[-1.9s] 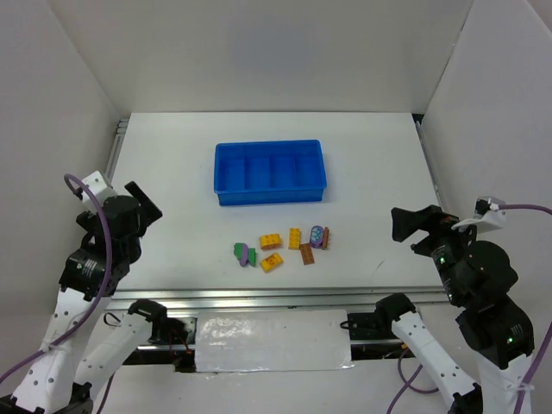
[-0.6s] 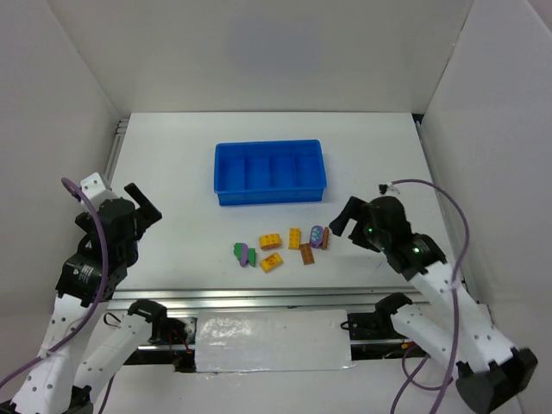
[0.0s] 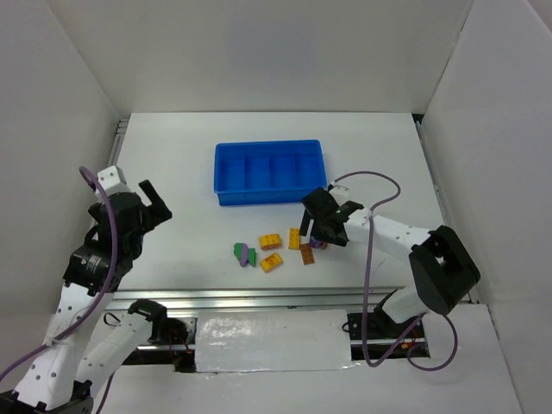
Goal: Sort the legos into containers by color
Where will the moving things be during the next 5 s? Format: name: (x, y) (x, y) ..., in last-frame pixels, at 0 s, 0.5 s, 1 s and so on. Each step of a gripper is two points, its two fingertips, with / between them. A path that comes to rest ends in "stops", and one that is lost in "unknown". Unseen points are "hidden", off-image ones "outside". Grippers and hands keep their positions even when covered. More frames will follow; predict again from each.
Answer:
purple oval printed lego: (317, 236) (317, 236) (317, 236) (299, 227) (275, 231) (268, 232) hidden (271, 214) (268, 210) (260, 221) (260, 224)
brown flat lego: (325, 238) (325, 238) (325, 238) hidden (281, 224) hidden hidden (276, 207) (271, 200) (267, 213) (267, 216)
left gripper: (170, 216)/(143, 182) (173, 216)/(149, 181) (176, 216)/(153, 181) (216, 210)/(187, 174) (262, 216)/(233, 176) (273, 229)/(247, 189) (275, 226)/(254, 189) (275, 216)/(261, 195) (269, 209)/(260, 197) (260, 221)/(254, 210) (260, 225)/(254, 212)
right gripper: (303, 235)/(329, 244) (304, 237)/(328, 245) (306, 239)/(328, 244) (293, 234)/(307, 227) (271, 243)/(283, 224) (266, 243)/(275, 224) (266, 236)/(277, 221) (264, 233)/(286, 250) (281, 231)/(302, 247) (290, 220)/(301, 202) (270, 225)/(275, 206)

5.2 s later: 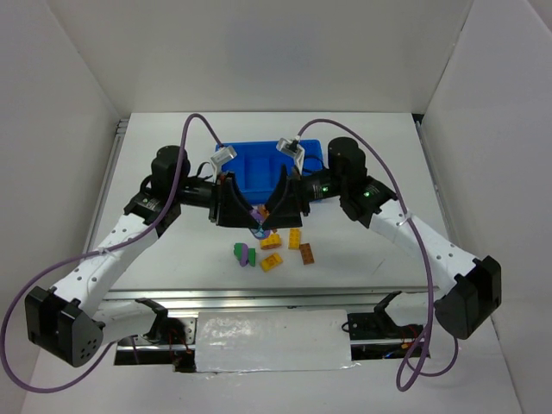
purple oval printed lego: (260, 225) (259, 225) (259, 228) (258, 228) (254, 225) (248, 219) (245, 223) (243, 216) (240, 199) (227, 160) (228, 164)
brown flat lego: (267, 217) (267, 217) (267, 221) (275, 215) (287, 198) (297, 178) (302, 170) (304, 173) (304, 177) stops
left gripper: (260, 226)/(254, 213) (259, 226)/(254, 213) (258, 229)/(253, 216) (258, 230)/(252, 216) (255, 227)/(248, 214) (250, 222)/(241, 212) (247, 225)/(238, 214) (245, 218)/(236, 207) (243, 201)/(234, 190) (233, 161)/(221, 161) (234, 163)/(221, 164)
right gripper: (263, 226)/(267, 208) (263, 225)/(268, 211) (264, 226)/(268, 213) (271, 220)/(276, 208) (282, 201)/(289, 192) (291, 179)/(299, 173) (297, 171)/(307, 169) (298, 165)/(314, 164) (300, 154)/(317, 155) (309, 175)/(323, 188) (303, 185)/(320, 198)

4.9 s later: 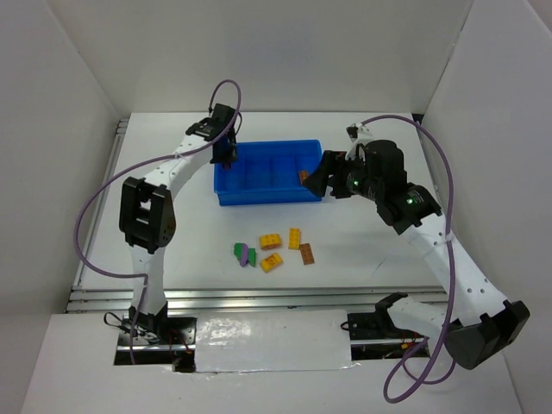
purple oval printed lego: (227, 164) (229, 168) (227, 178) stops
brown flat lego: (307, 254) (307, 254) (307, 254) (307, 254) (307, 254) (308, 254) (308, 253) (312, 251) hidden (304, 156) (308, 166)
left gripper: (233, 163)/(221, 164) (236, 159)/(222, 155) (233, 135)/(225, 100) (212, 176)/(200, 134) (195, 214)/(182, 174) (196, 213)/(183, 173) (196, 213)/(183, 173) (196, 214)/(182, 173) (197, 215)/(183, 174) (200, 215)/(188, 176) (203, 217)/(192, 176)
right gripper: (304, 184)/(320, 197) (302, 187)/(320, 200) (302, 187)/(320, 200) (303, 220)/(325, 225) (305, 255)/(321, 255) (303, 258)/(318, 256) (302, 258)/(317, 257) (305, 256)/(320, 255) (305, 208)/(319, 210) (299, 166)/(313, 167) (297, 156)/(317, 157)

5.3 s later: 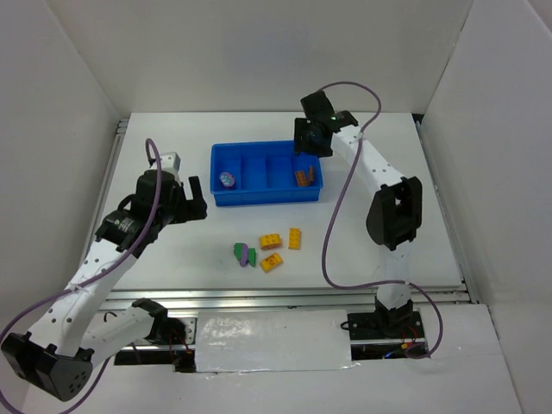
left gripper: (205, 217)/(194, 177) (244, 247)/(243, 212) (253, 255)/(256, 221) (255, 256)/(257, 222) (255, 249)/(256, 217) (255, 244)/(248, 226) (255, 247)/(242, 236) (255, 251)/(258, 217) (255, 256)/(260, 223) stops
right gripper: (297, 154)/(320, 156) (304, 199)/(326, 204) (304, 216)/(327, 219) (302, 217)/(326, 220) (300, 219)/(324, 222) (298, 223)/(322, 225) (295, 226)/(319, 228) stops

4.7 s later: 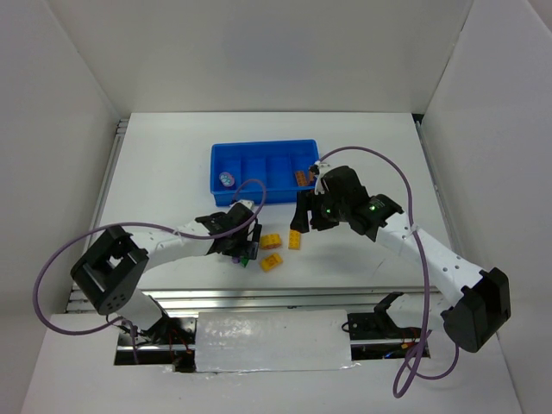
purple curved lego: (238, 253) (239, 253) (239, 250) (247, 235) (263, 214) (272, 208) (273, 208) (273, 211) (280, 210) (290, 206) (292, 211)
green sloped lego: (245, 257) (246, 258) (246, 255) (254, 237) (269, 213) (277, 205) hidden hidden (287, 204) (299, 201) (300, 206)
left gripper: (254, 259)/(260, 227) (254, 259)/(262, 227) (254, 255)/(261, 224) (257, 236)/(263, 215) (265, 214)/(274, 202) (269, 210)/(282, 197) (271, 211)/(283, 195) (274, 213)/(266, 173) (281, 199)/(251, 165) (271, 213)/(252, 193) (275, 223)/(269, 203)
right gripper: (292, 229)/(316, 229) (292, 229)/(316, 229) (292, 229)/(315, 229) (287, 229)/(308, 234) (275, 225)/(295, 237) (269, 216)/(289, 232) (269, 208)/(285, 224) (271, 211)/(284, 226) (276, 211)/(290, 221) (290, 210)/(301, 205) (294, 215)/(303, 203)

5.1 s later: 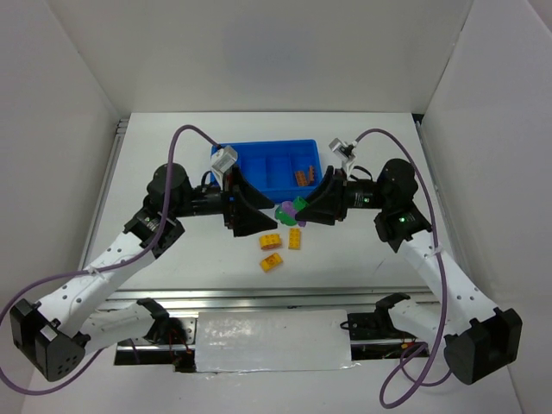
small green lego: (283, 216) (278, 221) (274, 225) (272, 231) (271, 232) (271, 232) (272, 229) (270, 230) (251, 213) (239, 213) (236, 216)
purple curved lego: (292, 213) (284, 216) (279, 219) (277, 225) (275, 226) (275, 227) (276, 224) (274, 224) (253, 206) (242, 206) (239, 210)
green sloped lego: (300, 207) (290, 210) (286, 213) (287, 219) (285, 220) (285, 221) (286, 217) (296, 201) (299, 176) (286, 164) (283, 165)
left gripper: (277, 226)/(274, 205) (279, 223)/(275, 207) (278, 221)/(273, 210) (277, 227)/(271, 215) (275, 228)/(269, 216) (275, 228)/(269, 216) (276, 226)/(270, 214) (274, 226)/(267, 214) (254, 209)/(246, 200) (243, 208)/(234, 200) (240, 212)/(231, 204)
right gripper: (295, 217)/(304, 204) (286, 220)/(294, 205) (280, 222)/(289, 206) (279, 217)/(280, 202) (279, 221)/(280, 208) (280, 222)/(282, 212) (282, 219)/(284, 209) (292, 203)/(296, 192) (295, 174)/(303, 169) (281, 164)/(292, 164) (278, 166)/(289, 166)

